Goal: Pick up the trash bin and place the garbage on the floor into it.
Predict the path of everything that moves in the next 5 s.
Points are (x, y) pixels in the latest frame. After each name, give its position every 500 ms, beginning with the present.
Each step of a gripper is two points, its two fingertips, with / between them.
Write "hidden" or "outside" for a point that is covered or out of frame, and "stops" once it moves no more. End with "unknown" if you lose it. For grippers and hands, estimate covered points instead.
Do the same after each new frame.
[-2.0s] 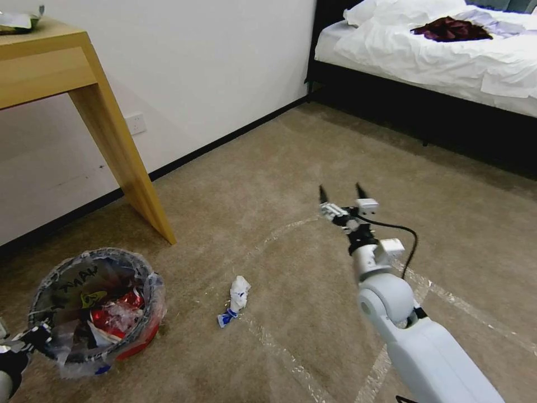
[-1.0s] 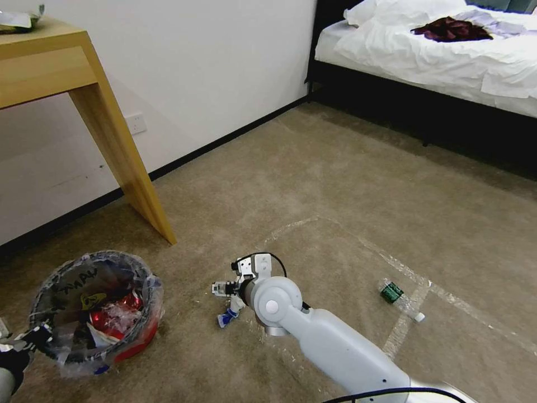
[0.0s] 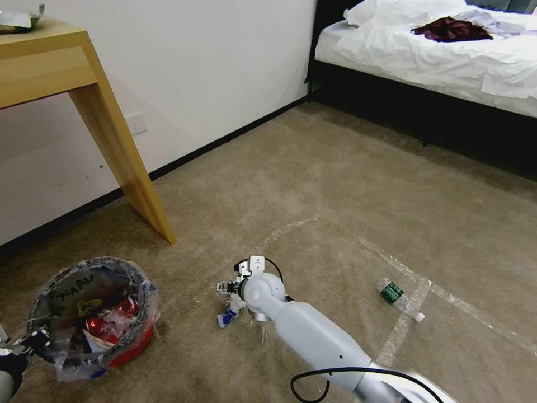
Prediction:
red trash bin with plastic liner: (92, 319) (91, 321) (91, 321) (91, 322) (90, 323) (90, 323) (90, 323) (92, 323) (94, 321) (101, 317) (113, 306)
crumpled white and blue plastic bag: (235, 301) (235, 301) (235, 301) (235, 301) (235, 300) (236, 300) (236, 300) (235, 299) (234, 289) (245, 247) (223, 207)
robot's left gripper: (47, 323)/(47, 323) (46, 325)/(46, 325) (45, 327)/(46, 327) (45, 327)/(45, 326) (45, 328)/(45, 327) (45, 328)/(45, 328) (44, 328)/(44, 328) (46, 327)/(46, 327) (47, 327)/(48, 326) (55, 323)/(55, 322) (64, 309)/(64, 309)
robot's right gripper: (250, 285)/(221, 283) (250, 291)/(222, 290) (246, 293)/(219, 292) (251, 292)/(224, 291) (256, 292)/(230, 291) (257, 295)/(233, 295) (255, 296)/(239, 296) (243, 296)/(240, 296) (237, 293)/(237, 293) (255, 251)/(255, 251) (243, 201)/(243, 201)

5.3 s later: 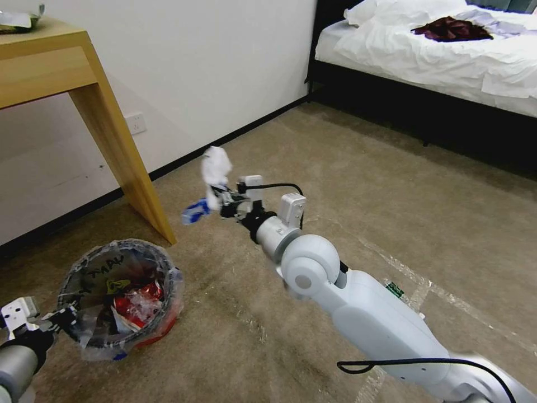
crumpled white and blue plastic bag: (210, 183) (116, 225) (118, 253) (130, 277) (134, 287) (138, 290) (142, 293) (146, 298) stops
robot's right gripper: (213, 183)/(213, 183) (128, 218)/(127, 218) (124, 247)/(123, 247) (139, 268)/(139, 269) (138, 288)/(138, 288) (141, 288)/(136, 291) (154, 281)/(125, 299) (162, 277)/(121, 303) (156, 273)/(113, 300) (146, 271)/(101, 300) (154, 230)/(105, 250)

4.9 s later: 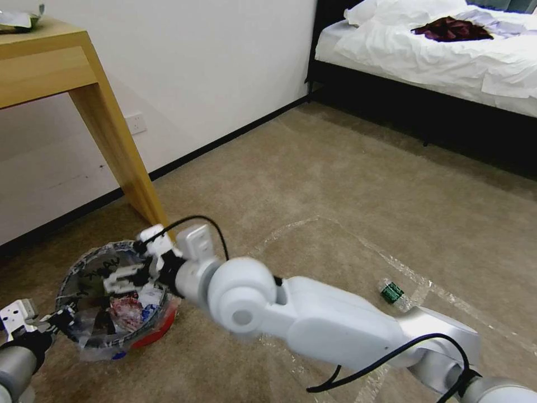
clear plastic bottle with green label: (400, 300) (400, 300) (400, 300) (400, 300) (400, 300) (396, 297) (384, 292) (372, 286) (333, 272) (291, 263) (274, 262)
robot's right gripper: (150, 244)/(101, 268) (235, 156)/(195, 158) (318, 124)/(281, 120) (368, 121)/(328, 122) (425, 135)/(382, 136) (419, 157)/(378, 157) (414, 161)/(373, 161) (412, 162)/(372, 162) (412, 164)/(372, 164) (409, 164)/(369, 164) (408, 164)/(367, 165)

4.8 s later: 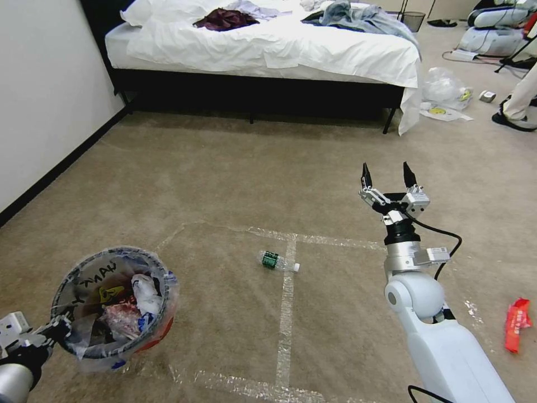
clear plastic bottle with green label: (278, 262) (269, 262) (268, 262) (268, 262) (268, 262) (268, 262) (268, 262) (266, 265) (267, 274) (268, 281) (268, 282)

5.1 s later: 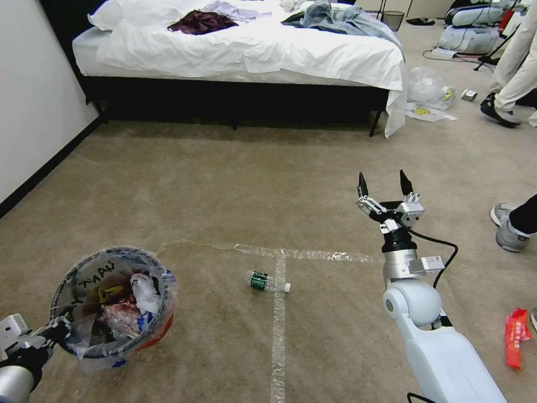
clear plastic bottle with green label: (268, 282) (268, 282) (268, 282) (268, 282) (268, 282) (268, 282) (268, 280) (270, 279) (271, 270) (248, 215) (133, 192)
robot's right gripper: (404, 173)/(363, 174) (401, 171)/(361, 173) (399, 171)/(358, 173) (353, 198)/(322, 206) (312, 248)/(292, 265) (286, 263)/(272, 284) (283, 265)/(269, 285) (279, 267)/(267, 284) (276, 274)/(271, 280) (259, 216)/(255, 219) (120, 171)/(114, 177)

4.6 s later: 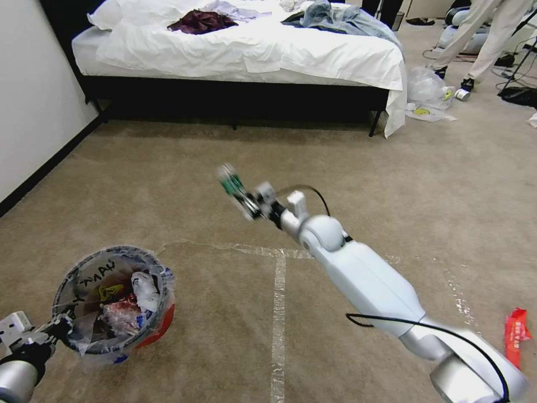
clear plastic bottle with green label: (237, 191) (95, 192) (74, 225) (73, 261) (85, 271) (106, 290) (125, 310) (125, 309) (126, 308) stops
robot's right gripper: (238, 189)/(234, 192) (95, 190)/(89, 196) (88, 250)/(83, 257) (86, 262)/(81, 269) (99, 266)/(90, 282) (110, 255)/(89, 293) (106, 239)/(78, 281) (146, 122)/(104, 146) (361, 99)/(319, 107) (447, 144)/(398, 144) (415, 181)/(370, 181)

